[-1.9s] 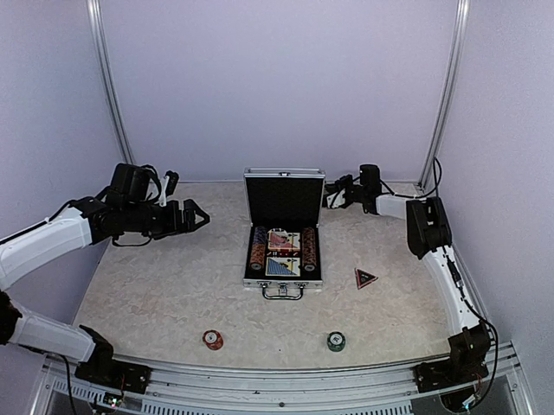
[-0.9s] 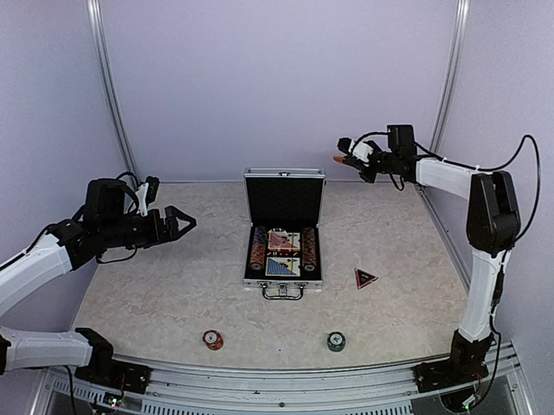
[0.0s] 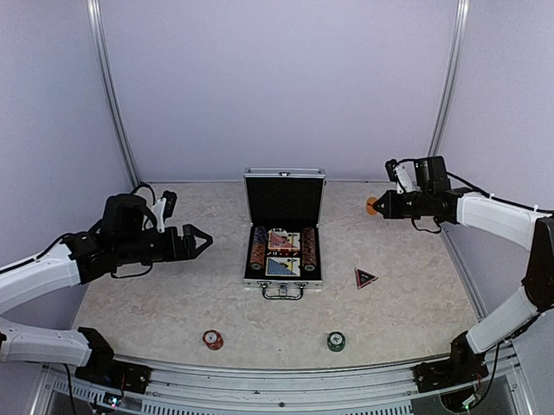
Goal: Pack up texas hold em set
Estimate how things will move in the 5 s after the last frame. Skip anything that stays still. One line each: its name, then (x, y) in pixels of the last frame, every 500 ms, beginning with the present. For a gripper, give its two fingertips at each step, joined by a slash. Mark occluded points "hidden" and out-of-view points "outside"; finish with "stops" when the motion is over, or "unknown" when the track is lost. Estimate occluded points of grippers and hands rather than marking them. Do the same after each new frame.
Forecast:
orange round button: (372, 206) (371, 231) (368, 234) (364, 238) stops
black and red triangular marker: (364, 278) (364, 278) (364, 278) (364, 278) (364, 278) (364, 278) (364, 278) (363, 278) (362, 279) (352, 280) (348, 281)
robot's left gripper: (186, 244)/(211, 240) (186, 245)/(212, 239) (191, 249)/(217, 244) (191, 250)/(218, 245) (191, 250)/(218, 245) (198, 256)/(225, 253) (200, 256)/(228, 253) (202, 257)/(229, 255) (206, 254)/(233, 251) (207, 251)/(234, 249) (223, 243)/(250, 240)
robot's right gripper: (375, 206)/(376, 206) (375, 231)/(375, 231) (375, 232)/(376, 232) (369, 226)/(384, 239) (348, 245)/(376, 245) (356, 277)/(383, 267) (353, 286)/(378, 274) (359, 291)/(383, 277) (356, 294)/(378, 278) (356, 291)/(371, 280) (349, 283)/(367, 267)

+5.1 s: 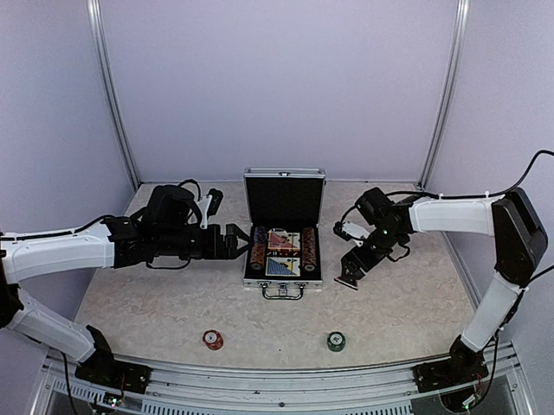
black and red triangular marker: (348, 281) (349, 280) (349, 280) (349, 280) (347, 275) (340, 265) (333, 255) (317, 255) (302, 260) (295, 263) (293, 265)
robot's left gripper: (225, 245)/(253, 243) (227, 246)/(254, 244) (227, 247)/(255, 245) (227, 248)/(254, 247) (227, 248)/(254, 247) (227, 248)/(254, 246) (230, 248)/(257, 246) (253, 242)/(276, 237) (278, 246)/(294, 240) (293, 251)/(305, 247) (295, 255)/(304, 253)
robot's right gripper: (343, 276)/(362, 261) (331, 282)/(354, 267) (329, 283)/(352, 268) (333, 284)/(355, 270) (334, 282)/(352, 271) (335, 280)/(351, 269) (333, 257)/(350, 246) (304, 255)/(319, 238) (289, 257)/(302, 237) (286, 265)/(298, 244) (285, 269)/(296, 248)

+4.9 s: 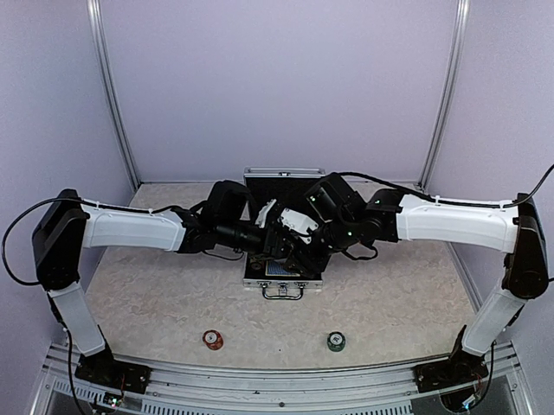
black and red triangular marker: (293, 265) (292, 265) (290, 259) (286, 250) (285, 245) (283, 247) (283, 248) (282, 249) (285, 250) (309, 206) (340, 148)
robot's left gripper: (295, 255)/(305, 252) (297, 258)/(299, 258) (296, 260)/(298, 260) (282, 240)/(284, 240) (284, 243)/(285, 243) (284, 245)/(285, 245) (283, 245)/(284, 246) (283, 246)/(284, 246) (277, 241)/(284, 244) (242, 218)/(254, 219) (225, 217)/(239, 216)
robot's right gripper: (285, 268)/(296, 248) (284, 266)/(295, 245) (281, 270)/(298, 240) (304, 246)/(312, 227) (295, 252)/(296, 239) (295, 249)/(293, 240) (297, 252)/(295, 244) (297, 250)/(296, 246) (297, 250)/(296, 250) (322, 224)/(321, 223) (353, 156)/(354, 156)

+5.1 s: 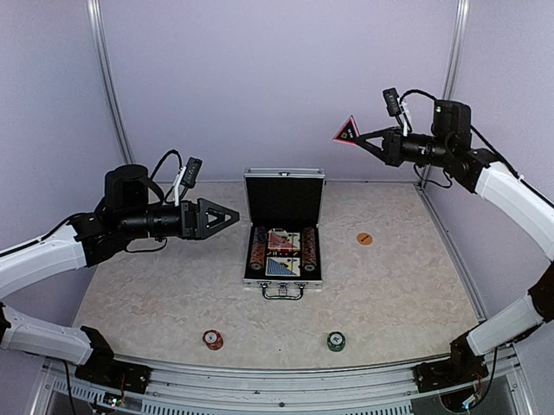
black and red triangular marker: (348, 132) (341, 144) (332, 168) (333, 175) hidden hidden hidden (330, 203) (343, 217) (350, 202) (341, 233)
robot's left gripper: (224, 217)/(237, 216) (209, 217)/(227, 214) (195, 213)/(217, 207) (193, 216)/(217, 208) (187, 216)/(212, 208) (181, 215)/(205, 207) (180, 215)/(204, 207) (180, 212)/(203, 204) (178, 214)/(197, 208) (173, 209)/(188, 205) (198, 219)/(216, 217)
robot's right gripper: (359, 140)/(359, 140) (344, 145)/(345, 144) (338, 173)/(339, 173) (340, 180)/(341, 179) (327, 183)/(328, 182) (325, 186)/(325, 186) (328, 192)/(328, 191) (336, 204)/(337, 202) (347, 228)/(348, 227) (360, 200)/(362, 200) (347, 240)/(348, 240)

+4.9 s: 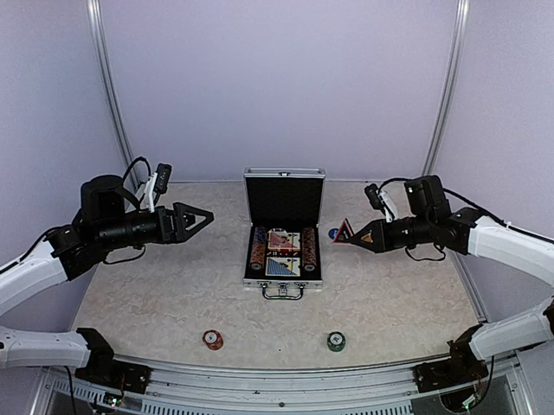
black and red triangular marker: (344, 233) (321, 233) (299, 233) (290, 236) (290, 239) (289, 243) hidden hidden hidden hidden hidden
robot's left gripper: (194, 219)/(212, 216) (210, 225)/(229, 225) (209, 223)/(229, 223) (207, 221)/(227, 221) stops
robot's right gripper: (352, 240)/(353, 240) (312, 246)/(313, 246) (295, 237)/(296, 238) (296, 243)/(297, 244) (297, 245)/(298, 246) (295, 246)/(299, 249) (298, 237)/(308, 242) (283, 252)/(295, 246) (283, 258)/(292, 247) (282, 254)/(290, 244) (284, 250)/(291, 241)

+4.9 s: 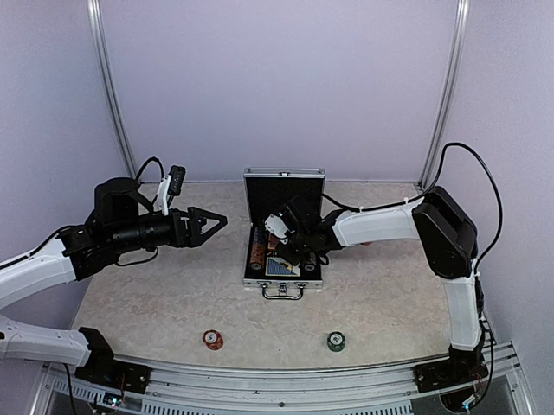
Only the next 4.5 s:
robot's right gripper: (283, 251)/(290, 242) (289, 248)/(296, 238) (287, 244)/(299, 227) (307, 233)/(328, 215) (342, 226)/(365, 218) (332, 241)/(351, 229) (326, 237)/(344, 227) (327, 236)/(344, 229) stops

